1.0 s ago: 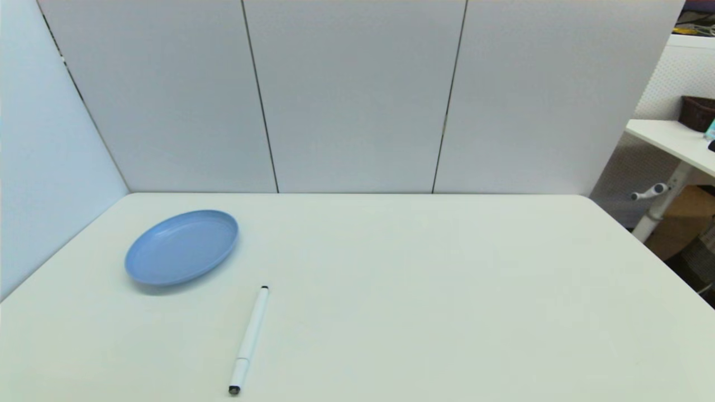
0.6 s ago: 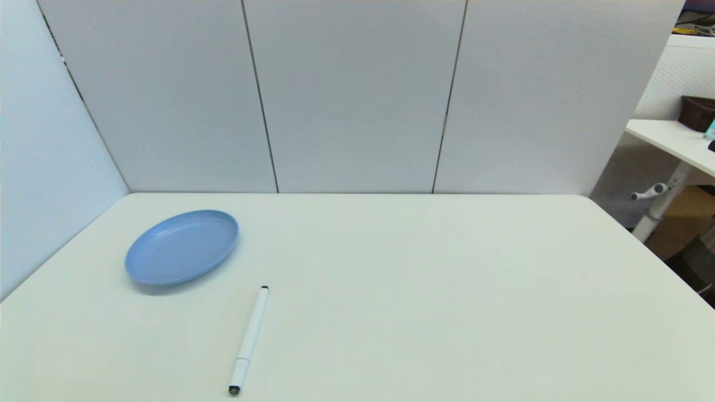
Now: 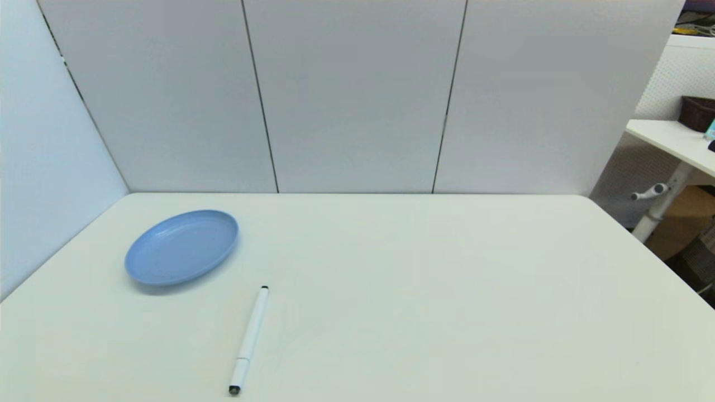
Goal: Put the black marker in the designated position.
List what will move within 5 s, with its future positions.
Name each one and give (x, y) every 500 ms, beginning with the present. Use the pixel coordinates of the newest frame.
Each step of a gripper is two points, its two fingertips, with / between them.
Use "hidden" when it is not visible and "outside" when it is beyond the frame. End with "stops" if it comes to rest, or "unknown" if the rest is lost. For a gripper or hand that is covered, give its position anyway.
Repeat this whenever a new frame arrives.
white marker with black ends: (249, 339) (249, 339) (249, 339) (249, 339) (249, 339) (249, 339) (249, 339) (249, 339) (248, 340) (244, 338) (240, 268)
black robot gripper: outside (16, 340)/(1, 305) (105, 145)/(21, 112) (251, 221)/(169, 206) (267, 269)/(187, 258) (273, 316)/(196, 306) (272, 327)/(204, 318) (270, 336)/(213, 327) (266, 342)/(223, 336) (253, 340)/(235, 337) (250, 271)/(230, 267)

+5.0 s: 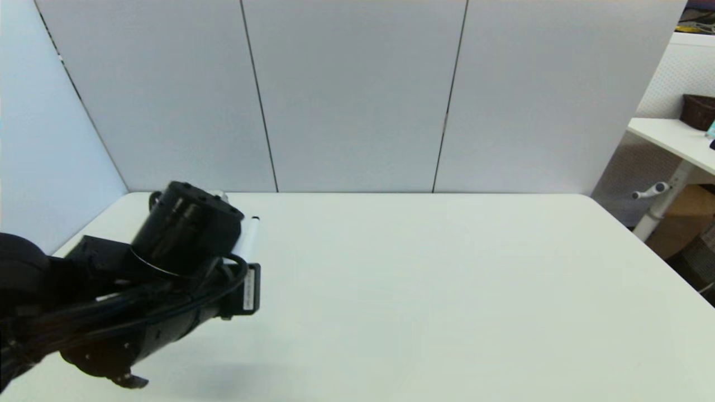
white marker with black ends: (240, 268) (120, 195) (85, 179) (100, 209) (111, 233) (111, 241) (105, 242) (98, 242) stops
black robot gripper: (250, 271)/(230, 267) (129, 199)/(110, 194) (89, 185)/(75, 180) (103, 215)/(91, 210) (113, 231)/(104, 228) (104, 263)/(86, 256) (83, 307)/(49, 295) (63, 352)/(12, 333) outside outside outside

